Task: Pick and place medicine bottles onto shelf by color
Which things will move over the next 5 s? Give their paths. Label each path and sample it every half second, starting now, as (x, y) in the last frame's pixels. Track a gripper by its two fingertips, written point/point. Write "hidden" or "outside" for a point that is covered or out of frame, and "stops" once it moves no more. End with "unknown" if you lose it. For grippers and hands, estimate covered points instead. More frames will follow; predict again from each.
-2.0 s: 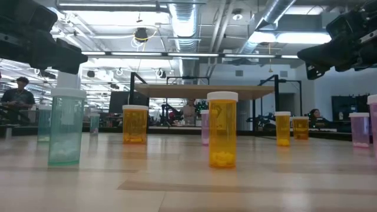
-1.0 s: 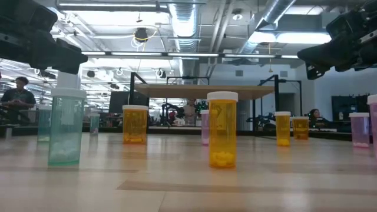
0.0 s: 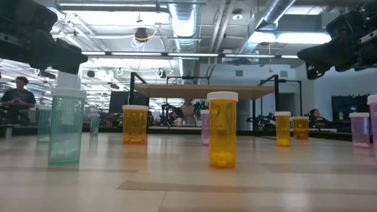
robot's right gripper: (300, 57)/(297, 60) (300, 57)/(297, 60) (300, 57)/(297, 60) (300, 57)/(297, 60) (300, 57)/(297, 60) (301, 57)/(297, 60) (300, 57)/(297, 60) (300, 57)/(297, 59) (302, 23)/(299, 25) outside outside

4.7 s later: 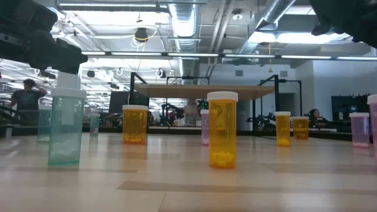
robot's right gripper: outside outside (298, 6)/(296, 10) (279, 38)/(280, 40) (292, 59)/(294, 60) (297, 83)/(306, 86) (295, 92)/(307, 94) (290, 101)/(302, 104) (292, 100)/(304, 104) (288, 96)/(300, 100) (286, 100)/(298, 104)

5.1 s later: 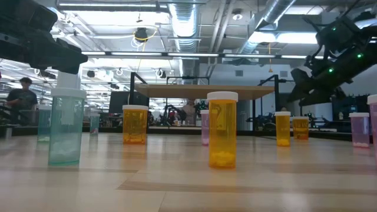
robot's right gripper: (286, 102)/(299, 106) (283, 102)/(300, 107) (288, 111)/(306, 113) (290, 121)/(309, 122) (287, 127)/(307, 128) (288, 126)/(304, 127) (288, 126)/(304, 127) (289, 120)/(304, 121) (291, 122)/(306, 124) (291, 124)/(305, 125) (289, 117)/(300, 118)

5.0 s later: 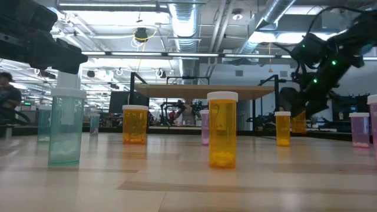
short amber pill bottle with white cap: (299, 121) (289, 94) (276, 58) (265, 64) (253, 71) (242, 77) (240, 79) stops
robot's right gripper: (289, 117)/(300, 118) (280, 90)/(291, 91) (268, 54)/(277, 57) (244, 58)/(252, 61) (235, 76)/(243, 78) (234, 78)/(243, 80) (233, 83)/(242, 84) (234, 83)/(243, 85) (229, 77)/(242, 79) (239, 41)/(251, 47) (263, 30)/(268, 43)

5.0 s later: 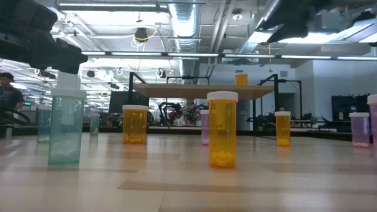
robot's left gripper: (86, 60)/(86, 60) (86, 60)/(86, 60) (86, 60)/(86, 60) (88, 60)/(88, 60) (102, 36)/(102, 36) (95, 48)/(95, 48) (96, 63)/(96, 63) (89, 87)/(89, 87) (86, 97)/(88, 97) (87, 107)/(97, 107) (91, 121)/(101, 121)
robot's right gripper: (263, 30)/(268, 43) (278, 5)/(268, 29) (279, 3)/(269, 28) (270, 16)/(268, 37) (265, 31)/(264, 48) (261, 20)/(261, 39) (257, 22)/(258, 40) stops

